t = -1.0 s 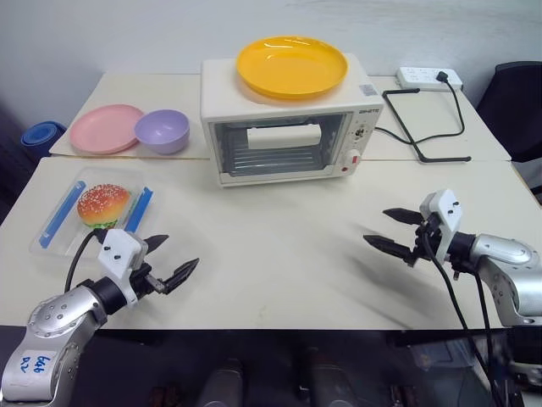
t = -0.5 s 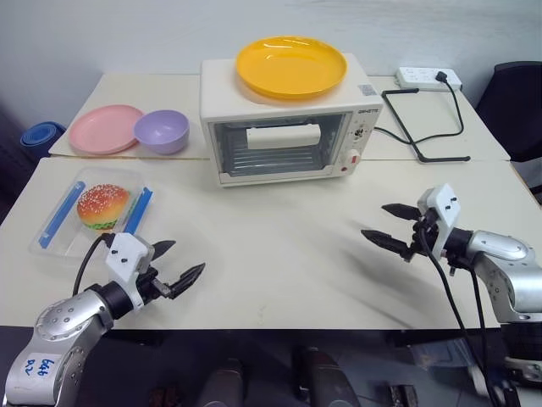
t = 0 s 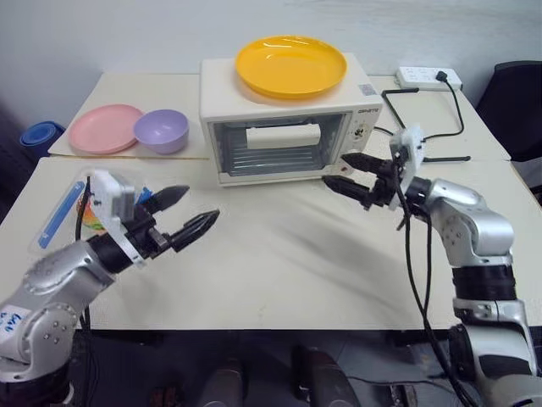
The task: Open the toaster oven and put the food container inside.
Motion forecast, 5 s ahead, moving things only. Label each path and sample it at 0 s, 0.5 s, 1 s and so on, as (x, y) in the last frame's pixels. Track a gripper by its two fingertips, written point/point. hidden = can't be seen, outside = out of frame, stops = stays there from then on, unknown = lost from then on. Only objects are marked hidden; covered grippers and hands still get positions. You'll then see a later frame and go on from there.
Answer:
clear food container with blue clips: (93, 215) (93, 215) (93, 215) (93, 215) (93, 215) (93, 215) (93, 215) (93, 215) (93, 215) (102, 220) (146, 220)
toy hamburger: (102, 206) (102, 206) (102, 206) (102, 206) (102, 206) (102, 206) (102, 206) (102, 206) (102, 206) (114, 208) (159, 216)
glass toaster oven door with white handle: (279, 147) (279, 147) (279, 161) (279, 176) (279, 192) (281, 199) (283, 206) stops
left gripper: (190, 187)/(220, 210) (191, 174)/(223, 201) (208, 177)/(229, 195) (224, 179)/(235, 189) (237, 189)/(240, 193) (195, 210)/(210, 218) (152, 231)/(180, 242) (56, 244)/(63, 251) (76, 225)/(80, 232) (70, 237)/(70, 248) (106, 220)/(105, 226)
right gripper: (340, 156)/(321, 177) (320, 136)/(302, 156) (322, 157)/(305, 181) (323, 179)/(308, 205) (337, 203)/(323, 231) (325, 191)/(315, 224) (313, 179)/(308, 217) (300, 180)/(298, 218) (310, 188)/(303, 227) (317, 191)/(309, 229) (333, 198)/(325, 233)

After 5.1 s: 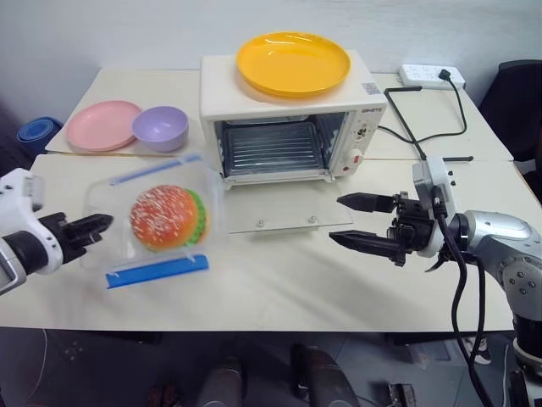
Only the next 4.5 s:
clear food container with blue clips: (154, 220) (232, 213) (275, 203) (274, 201) (274, 200) (270, 174) (270, 147) (267, 141) stops
toy hamburger: (168, 218) (244, 216) (283, 205) (282, 204) (282, 204) (279, 173) (277, 142) (275, 136) stops
glass toaster oven door with white handle: (283, 206) (283, 206) (283, 206) (283, 206) (283, 206) (281, 207) (278, 209) (275, 196) (274, 173) (273, 150)
left gripper: (113, 216)/(112, 222) (193, 194)/(192, 199) (234, 186)/(234, 191) (234, 208)/(235, 212) (235, 230)/(236, 233) (244, 206)/(245, 209) (242, 172)/(243, 175) (204, 172)/(210, 182) (175, 168)/(189, 190) (146, 164)/(168, 198)
right gripper: (336, 199)/(329, 234) (363, 208)/(350, 239) (367, 216)/(352, 241) (334, 228)/(326, 243) (302, 240)/(300, 245) (301, 208)/(300, 211) (305, 175)/(304, 178) (329, 179)/(325, 184) (350, 174)/(343, 181) (372, 168)/(361, 179)

